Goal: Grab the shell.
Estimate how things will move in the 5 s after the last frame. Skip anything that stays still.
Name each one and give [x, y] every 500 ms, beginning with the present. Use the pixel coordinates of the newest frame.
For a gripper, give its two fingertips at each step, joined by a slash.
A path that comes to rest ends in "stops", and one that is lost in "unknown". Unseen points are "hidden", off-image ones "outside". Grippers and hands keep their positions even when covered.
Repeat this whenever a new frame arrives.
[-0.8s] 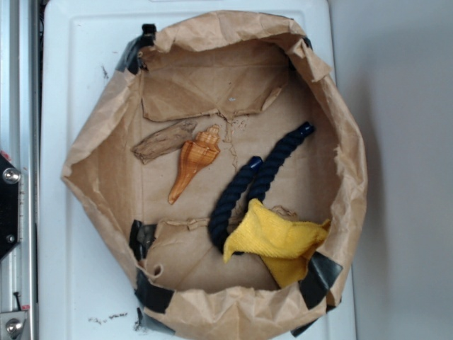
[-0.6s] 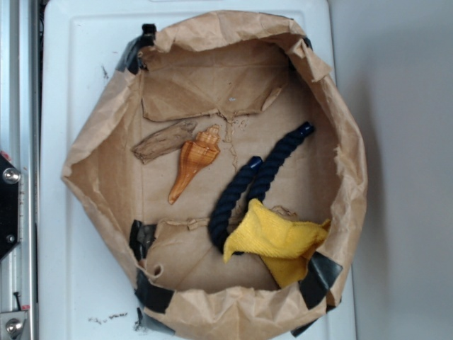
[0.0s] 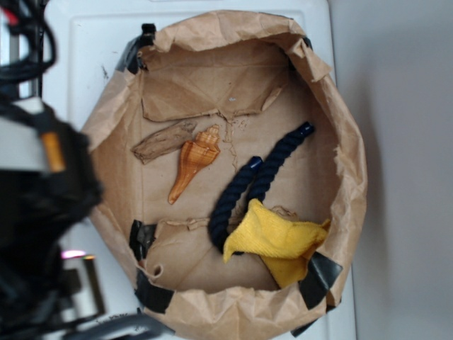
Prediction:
orange spiral shell: [195, 160] hidden [195, 160] [195, 160] [195, 160] [195, 160] [195, 160] [195, 160] [195, 160] [202, 163] [209, 166]
gripper: [25, 237]/[84, 280] [116, 205]/[178, 244] [139, 172]/[198, 210] [143, 159]/[199, 197] [156, 158]/[215, 195] [173, 156]/[234, 192] [190, 154]/[253, 190] [180, 152]/[238, 184] [179, 150]/[231, 180] [190, 152]/[228, 175] [199, 154]/[227, 173]

